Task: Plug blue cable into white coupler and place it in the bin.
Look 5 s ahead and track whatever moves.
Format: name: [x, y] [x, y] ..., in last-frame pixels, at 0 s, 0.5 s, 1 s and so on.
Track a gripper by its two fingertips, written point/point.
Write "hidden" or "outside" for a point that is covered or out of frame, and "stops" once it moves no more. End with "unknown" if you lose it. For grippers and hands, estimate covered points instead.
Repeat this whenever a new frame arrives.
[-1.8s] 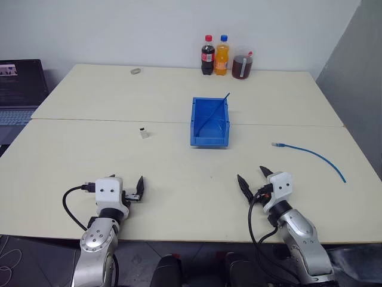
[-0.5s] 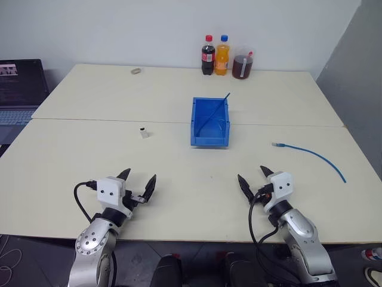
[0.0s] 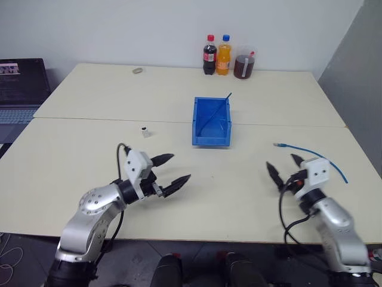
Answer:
blue ethernet cable: [313, 154] [313, 154] [313, 154] [311, 153] [300, 157] [253, 163] [216, 168] [217, 168] [217, 168] [224, 161] [242, 145]
left gripper: [174, 155]/[191, 175] [211, 165]/[221, 192] [214, 166]/[223, 194] [207, 174]/[216, 203] [187, 193]/[194, 221] [164, 189]/[174, 213] [149, 184]/[161, 204] [167, 174]/[177, 193] [181, 174]/[185, 185] [187, 172]/[190, 177] [198, 162]/[200, 166]
right gripper: [266, 161]/[291, 154] [310, 151]/[329, 142] [316, 161]/[327, 157] [316, 159]/[322, 156] [305, 159]/[306, 157] [259, 166]/[261, 160] [225, 175]/[228, 162] [230, 189]/[234, 171] [228, 194]/[233, 175] [223, 191]/[230, 174] [212, 176]/[221, 165]

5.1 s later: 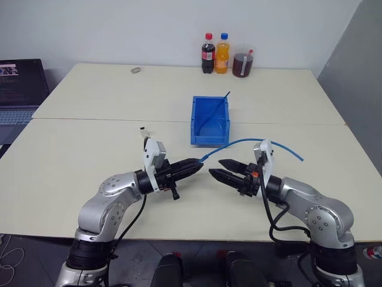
blue ethernet cable: [248, 141] [249, 141] [248, 142] [247, 142] [248, 142] [251, 141] [251, 140] [252, 139] [251, 139] [255, 140] [266, 147]
small white coupler: [144, 133] [144, 133] [144, 133] [144, 133] [144, 133] [144, 133] hidden hidden hidden hidden [190, 181]
left gripper: [201, 160]/[204, 164] [202, 161]/[204, 165] [202, 161]/[204, 165] [197, 165]/[202, 174] [171, 163]/[184, 173] [122, 147]/[148, 150] [128, 142]/[150, 143] [133, 136]/[151, 136] [139, 132]/[150, 130] [146, 134]/[155, 136] [181, 168]/[187, 175]
right gripper: [208, 170]/[218, 161] [202, 160]/[208, 155] [201, 160]/[204, 158] [200, 162]/[202, 159] [201, 161]/[204, 159] [205, 160]/[208, 158] [205, 160]/[208, 157] [205, 159]/[207, 157] [204, 159]/[207, 156] [208, 161]/[210, 158] [216, 173]/[218, 169]

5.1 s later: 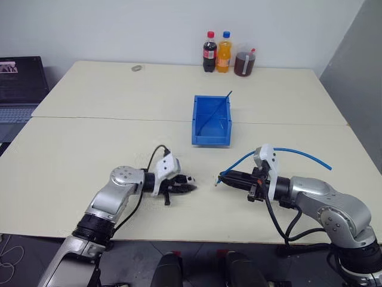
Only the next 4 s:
blue ethernet cable: [270, 149] [243, 152] [235, 157] [228, 157] [224, 158] [233, 147] [242, 127] [233, 108] [231, 107]
small white coupler: [190, 181] [196, 189] [197, 191] [196, 192] [194, 194] [198, 187] [204, 162] [205, 139] [203, 128]
left gripper: [192, 179]/[197, 187] [198, 187]/[202, 198] [198, 188]/[202, 200] [197, 189]/[201, 200] [195, 190]/[200, 201] [186, 178]/[192, 198] [175, 151]/[185, 173] [171, 133]/[186, 152] [159, 123]/[178, 141]
right gripper: [218, 176]/[220, 173] [199, 181]/[201, 177] [196, 186]/[197, 181] [194, 188]/[196, 183] [191, 189]/[193, 184] [195, 180]/[197, 175] [205, 154]/[207, 150] [211, 124]/[214, 121] [232, 128]/[238, 112]

